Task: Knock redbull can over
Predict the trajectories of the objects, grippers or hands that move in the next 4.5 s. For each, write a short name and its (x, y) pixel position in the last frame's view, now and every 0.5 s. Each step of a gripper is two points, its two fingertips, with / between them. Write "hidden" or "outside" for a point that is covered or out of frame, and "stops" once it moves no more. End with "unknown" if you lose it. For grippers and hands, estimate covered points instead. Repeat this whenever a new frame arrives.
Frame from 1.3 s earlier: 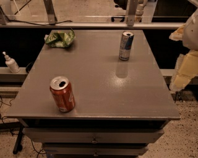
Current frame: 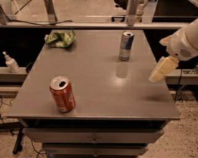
blue and silver Red Bull can: (126, 46) (126, 46) (126, 46) (126, 46) (122, 46) (108, 62) (105, 72) (109, 75) stops
robot gripper: (151, 80)/(161, 42) (137, 73)/(151, 43) (125, 68)/(140, 44) (115, 64)/(129, 43) (111, 61)/(123, 39) (111, 59)/(121, 32) (113, 60)/(122, 31) (116, 60)/(125, 31) (128, 58)/(137, 28) (139, 56)/(147, 25)

